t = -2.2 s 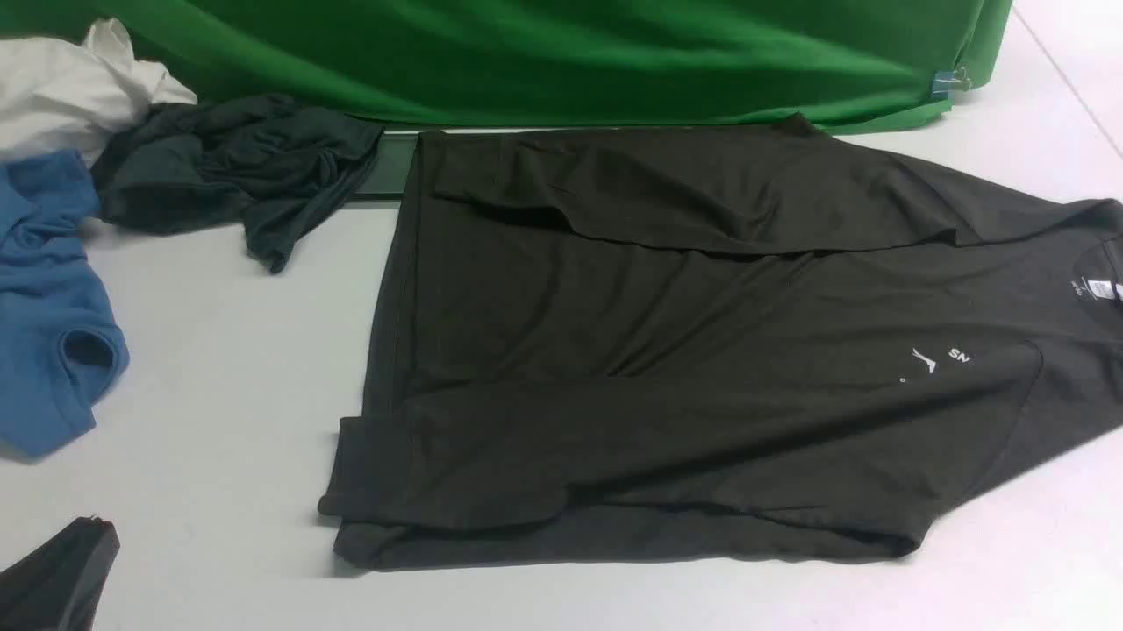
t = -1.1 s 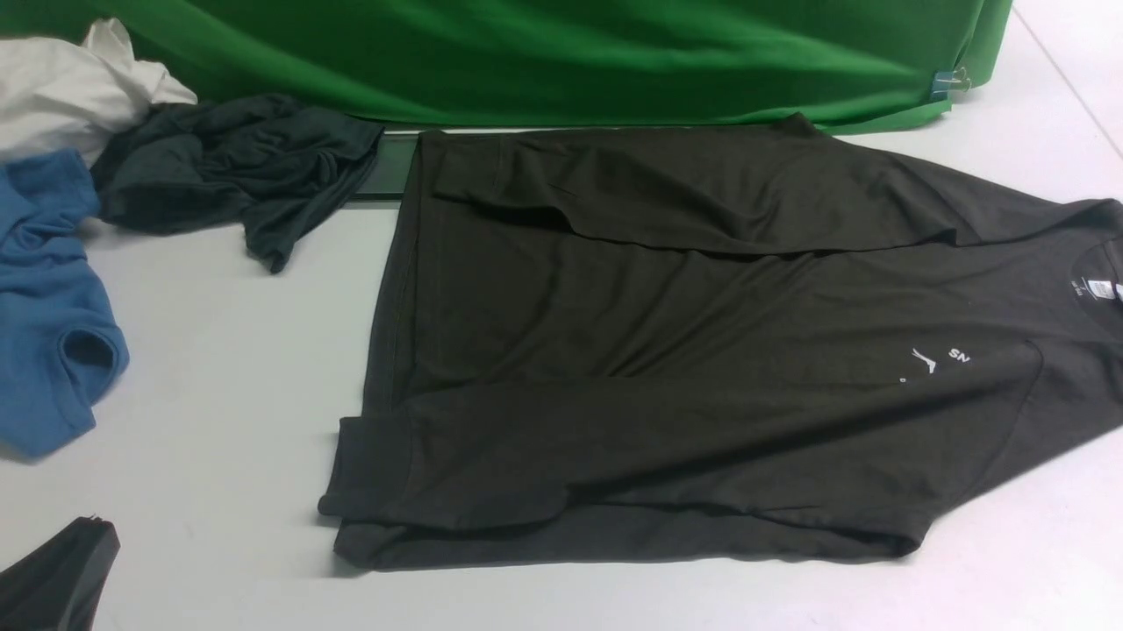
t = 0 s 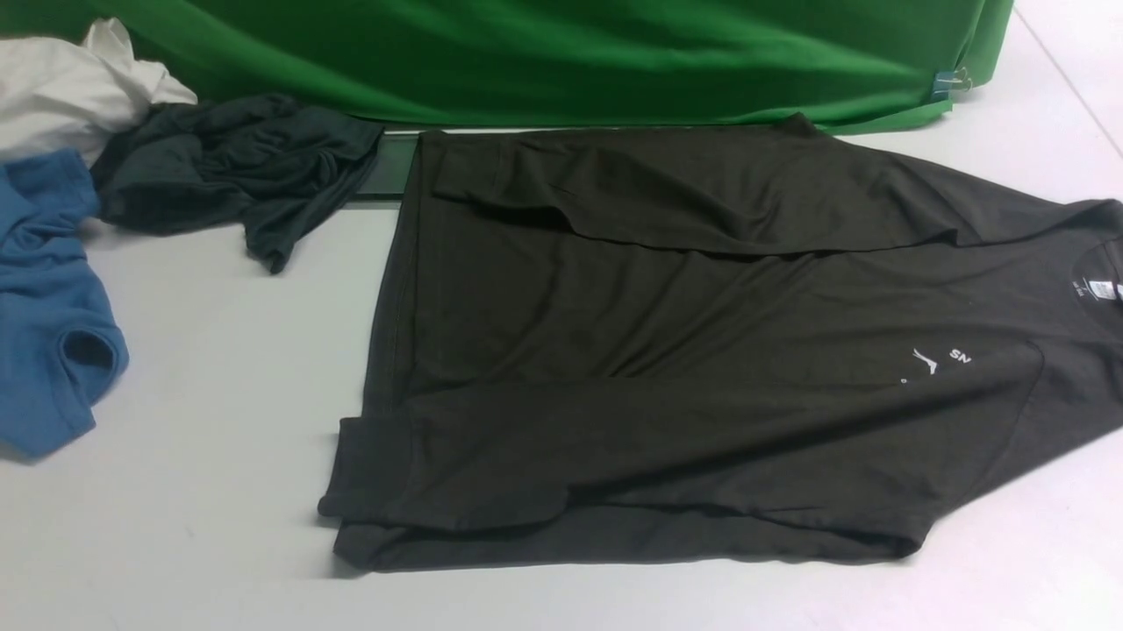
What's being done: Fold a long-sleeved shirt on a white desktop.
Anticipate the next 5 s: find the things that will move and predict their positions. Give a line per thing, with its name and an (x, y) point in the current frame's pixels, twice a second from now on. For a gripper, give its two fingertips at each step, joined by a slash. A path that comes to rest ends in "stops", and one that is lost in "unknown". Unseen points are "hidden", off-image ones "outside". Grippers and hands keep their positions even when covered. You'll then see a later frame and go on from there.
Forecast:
robot's left gripper: outside outside (104, 176)/(111, 175) (261, 401)/(320, 409) (345, 434)/(372, 438) (366, 359)/(371, 360) (369, 178)/(375, 179) (346, 231)/(369, 231) (373, 145)/(431, 136) (435, 183)/(484, 173) (455, 177)/(473, 174)
robot's right gripper: outside outside outside outside outside outside outside outside (1036, 127)/(1076, 120) (1020, 114)/(1058, 108) (1020, 112)/(1058, 106)

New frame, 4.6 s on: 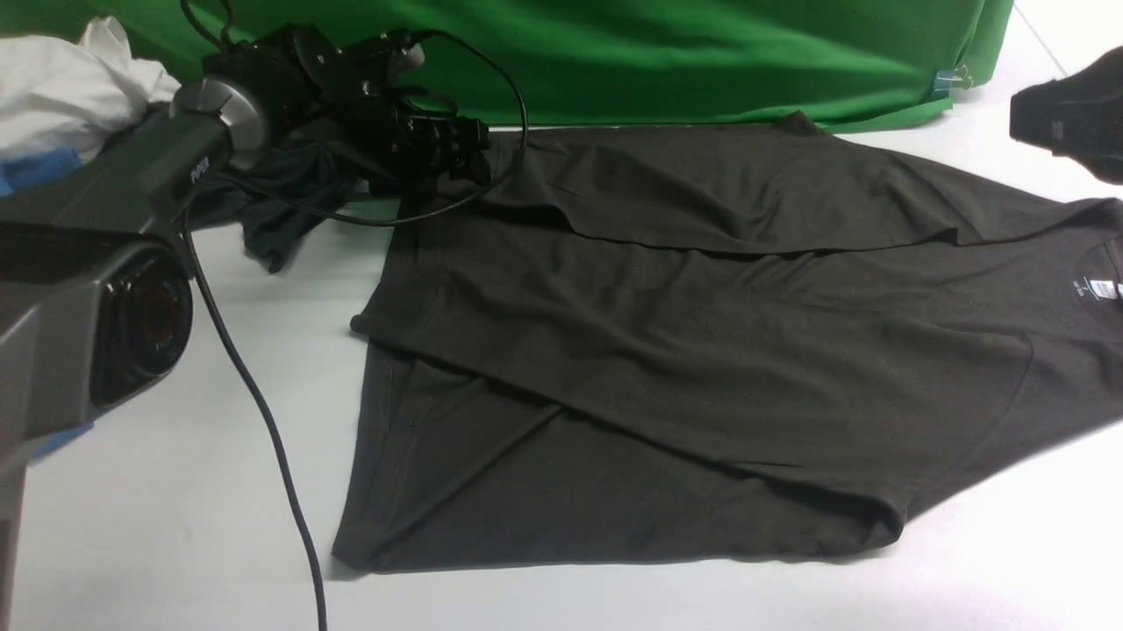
robot's left gripper: (438, 185)/(486, 174) (458, 172)/(466, 170) (425, 158)/(434, 157) (435, 176)/(466, 175) (448, 175)/(466, 176) (459, 167)/(462, 167) (437, 151)/(440, 151) (414, 139)/(417, 138) (378, 225)/(382, 224) (359, 319)/(385, 318) (264, 484)/(350, 471)
robot's right gripper: (1020, 114)/(1058, 108) (1020, 112)/(1058, 106) (1020, 112)/(1058, 106) (1018, 119)/(1057, 113) (1017, 123)/(1056, 117) (1017, 124)/(1056, 118) (1017, 124)/(1056, 118) (1017, 123)/(1056, 117) (1017, 124)/(1055, 118) (1017, 128)/(1055, 121) (990, 269)/(1031, 262)

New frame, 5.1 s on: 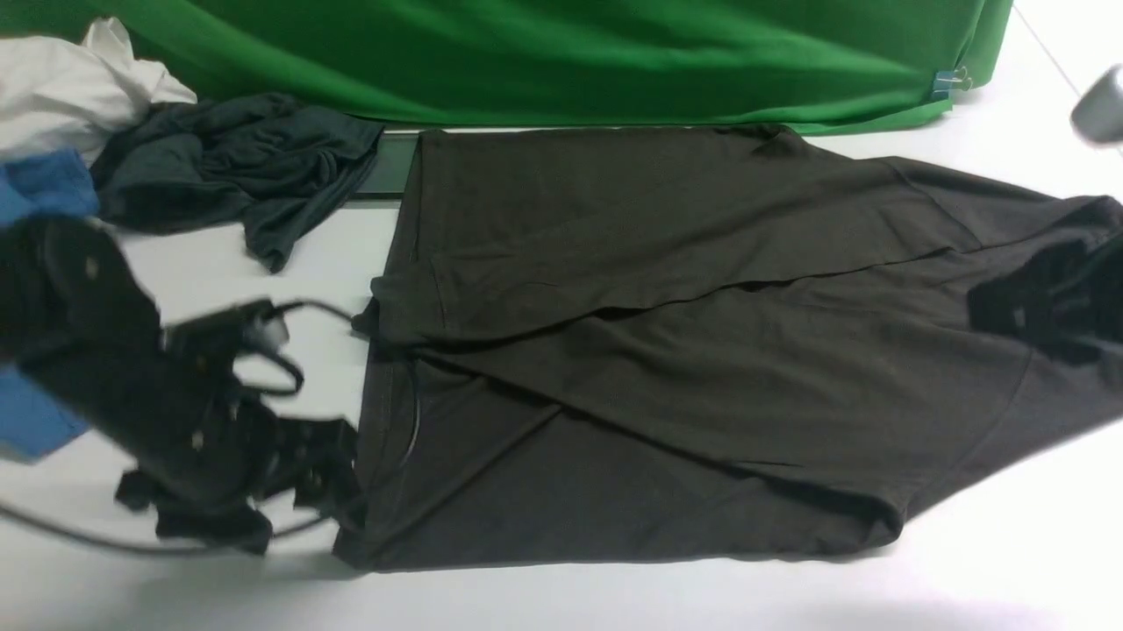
black long-sleeved shirt: (721, 342) (721, 342) (721, 342) (721, 342) (721, 342) (720, 344) (727, 356) (735, 345) (737, 317) (730, 279) (737, 279)
robot's left gripper: (270, 528)/(357, 510) (342, 541)/(410, 520) (371, 556)/(393, 550) (381, 555)/(386, 553) (380, 551)/(386, 549) (376, 553)/(382, 552) (332, 532)/(339, 531) (285, 468)/(292, 467) (313, 262)/(319, 261) (412, 116)/(419, 116) (398, 106)/(468, 111)
robot's right gripper: (977, 302)/(1032, 291) (899, 380)/(966, 346) (916, 408)/(979, 366) (905, 485)/(960, 421) (918, 547)/(941, 464) (882, 544)/(900, 468) (904, 549)/(904, 542) (954, 527)/(956, 518) (893, 279)/(896, 272) (827, 159)/(830, 154) (789, 168)/(857, 125)

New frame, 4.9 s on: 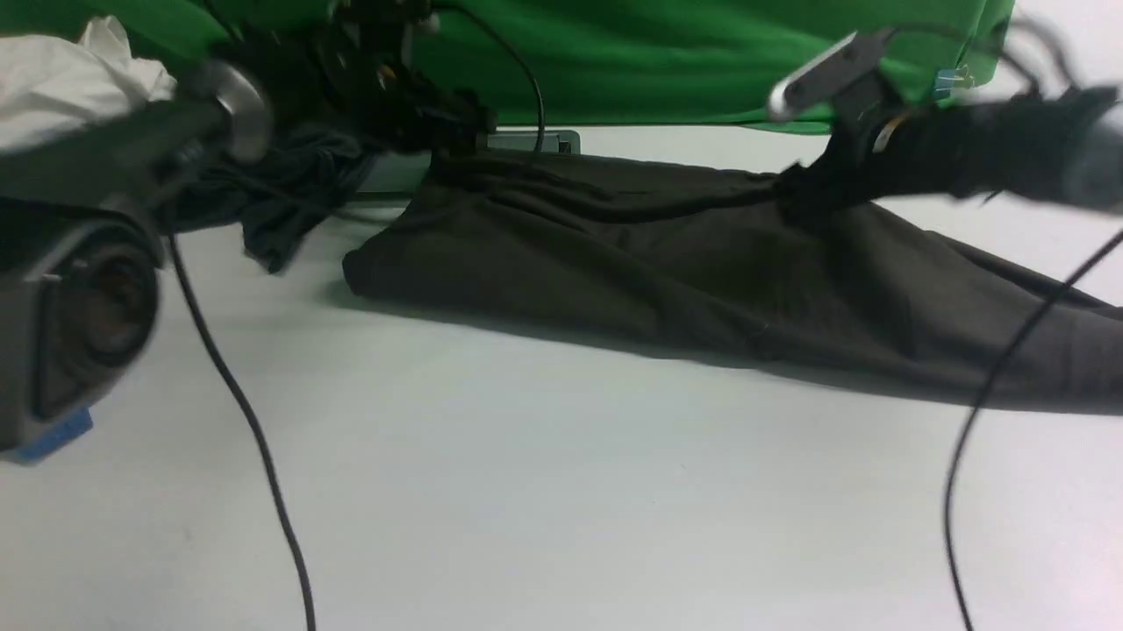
black long-sleeved shirt: (737, 279) (737, 279) (737, 279) (730, 279) (726, 262) (728, 234) (842, 286) (898, 319) (898, 321) stops
robot's left gripper: (426, 131)/(481, 133) (263, 139)/(350, 119) (344, 288)/(408, 240) (393, 282)/(417, 264) (258, 262)/(267, 255) outside (1088, 325)/(1107, 328) (936, 157)/(1032, 181) (692, 296)/(764, 295) (729, 332)/(758, 331) (573, 255)/(574, 255)
robot's right gripper: (773, 194)/(833, 153) (951, 4)/outside (972, 203)/(1071, 199) (975, 206)/(1069, 202) (1058, 182)/(1062, 182) (1104, 105)/(1109, 105) outside outside outside (1040, 134)/(1092, 129) (888, 141)/(934, 122)

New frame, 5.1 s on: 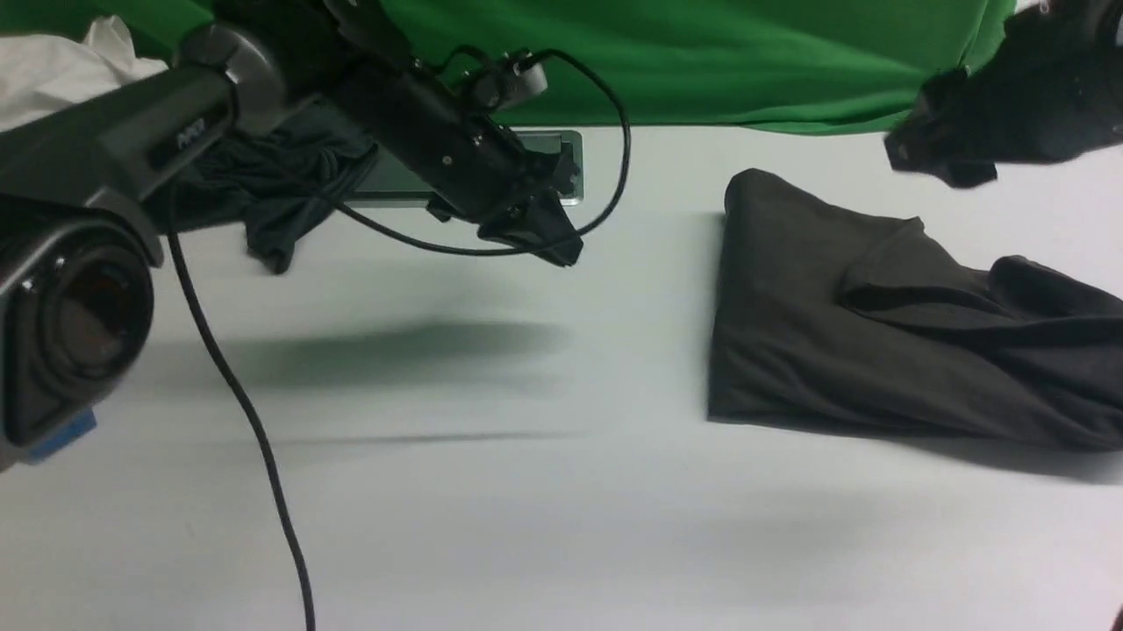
black long-sleeved shirt: (902, 328) (902, 328) (910, 320) (918, 312) (887, 312) (770, 308) (620, 295) stops
robot's left gripper: (572, 256)/(574, 256) (691, 303)/(757, 321) (713, 326)/(788, 341) (720, 330)/(727, 332) (707, 328)/(715, 329) (543, 318)/(550, 318) (394, 332)/(408, 331) (346, 321)/(427, 314) (246, 189)/(349, 193) (138, 421)/(142, 422) (44, 430)/(48, 432)
robot's right gripper: (893, 150)/(948, 129) (895, 258)/(957, 231) (863, 301)/(899, 277) (1007, 193)/(1011, 192) (1085, 133)/outside (1030, 27)/(1096, 17) (1001, 25)/(1004, 24) outside outside outside outside

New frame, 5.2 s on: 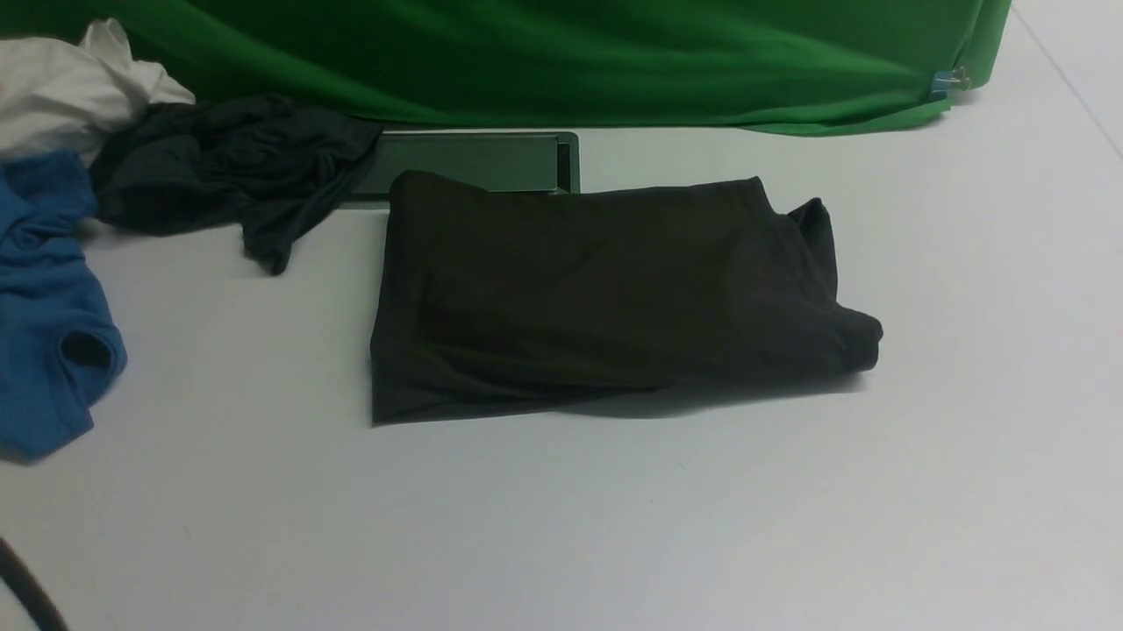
robot's left gripper: outside (56, 531)/(59, 531) stops

